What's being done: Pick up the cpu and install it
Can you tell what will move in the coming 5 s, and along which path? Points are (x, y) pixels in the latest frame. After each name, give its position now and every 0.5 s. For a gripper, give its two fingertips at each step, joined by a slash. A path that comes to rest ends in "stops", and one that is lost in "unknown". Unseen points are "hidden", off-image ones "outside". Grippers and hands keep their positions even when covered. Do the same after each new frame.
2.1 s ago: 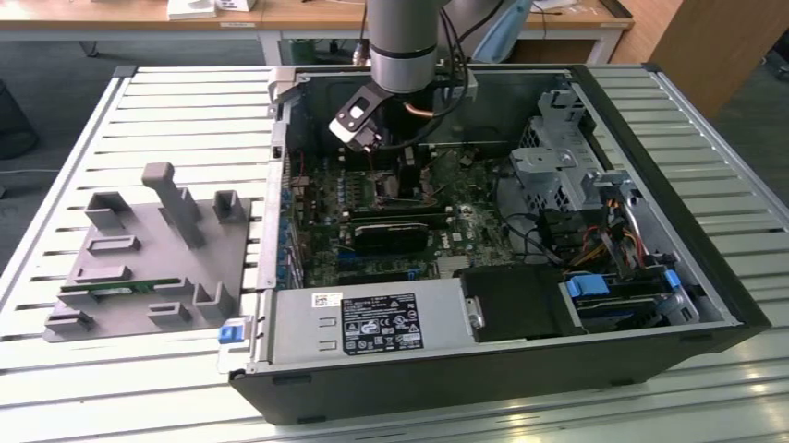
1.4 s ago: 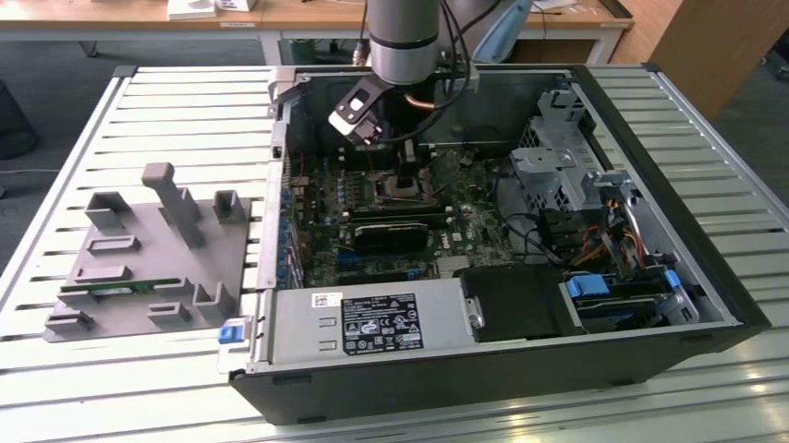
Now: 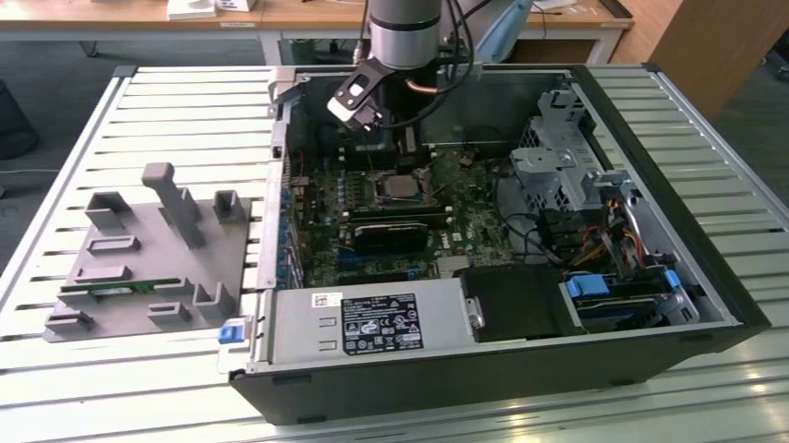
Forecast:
gripper: (404, 178)/(404, 178) (404, 175)/(404, 175) (404, 172)/(404, 172) (405, 167)/(405, 167) (406, 161)/(405, 161) (406, 156)/(406, 156) (407, 150)/(406, 150) (407, 152)/(407, 152) (411, 154)/(411, 153) (421, 155)/(421, 155) (425, 158)/(425, 158)

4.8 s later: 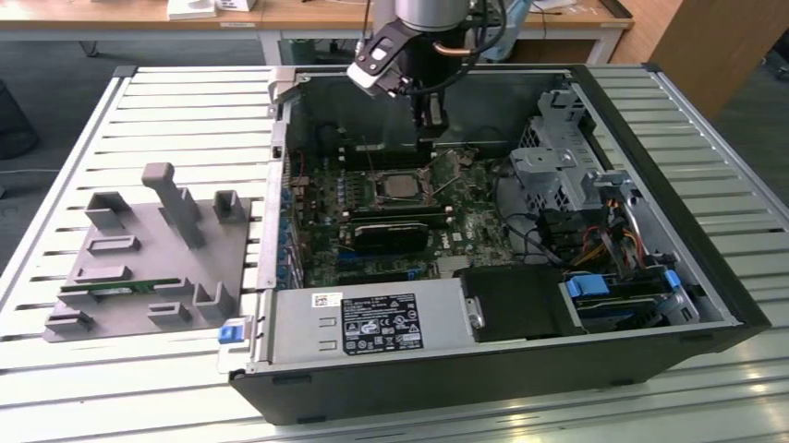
gripper: (423, 157)/(423, 157) (429, 159)/(429, 159) (435, 161)/(435, 160) (439, 161)/(439, 161) (442, 161)/(442, 161) (447, 160)/(447, 160) (452, 159)/(452, 158) (457, 158)/(457, 158) (461, 159)/(460, 158) (464, 159)/(464, 159) (468, 160)/(468, 160)

